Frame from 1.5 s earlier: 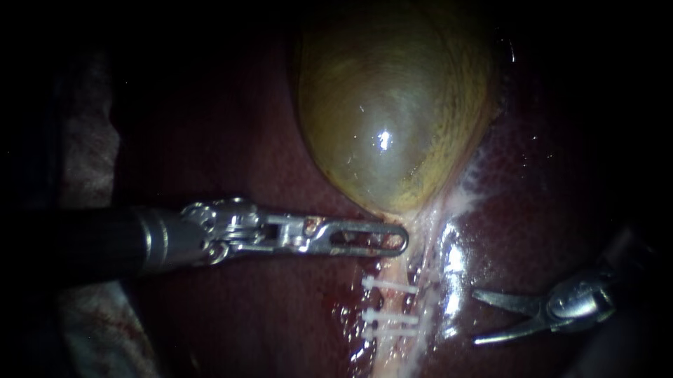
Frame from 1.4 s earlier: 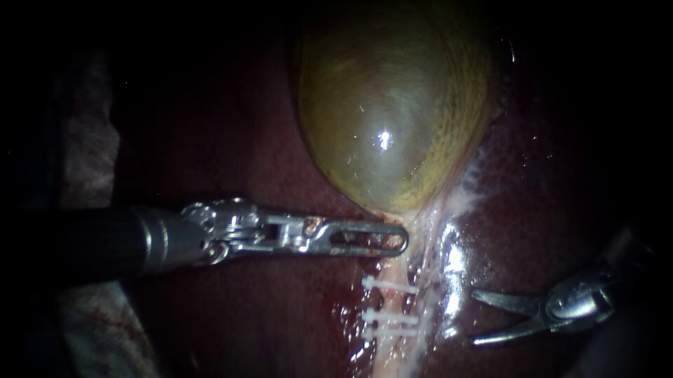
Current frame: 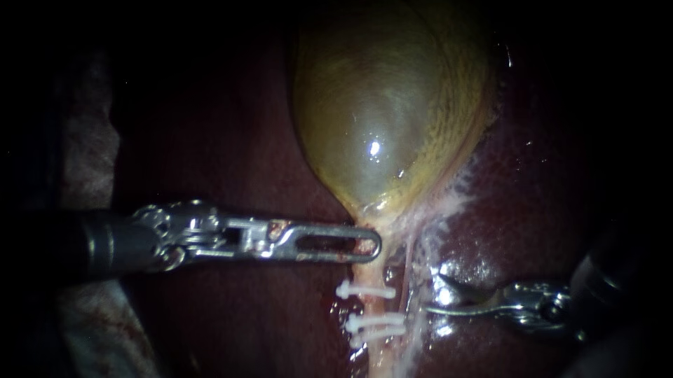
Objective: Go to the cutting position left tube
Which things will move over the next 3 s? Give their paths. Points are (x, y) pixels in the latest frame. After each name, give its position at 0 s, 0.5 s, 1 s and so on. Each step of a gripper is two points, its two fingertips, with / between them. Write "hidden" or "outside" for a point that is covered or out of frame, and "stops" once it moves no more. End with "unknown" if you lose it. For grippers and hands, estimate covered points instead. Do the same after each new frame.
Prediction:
right gripper: (437, 276)/(426, 309) (409, 291)/(391, 324) (388, 297)/(368, 328) (376, 299)/(355, 328) (369, 300)/(347, 328) (364, 296)/(342, 320) (362, 293)/(340, 315)

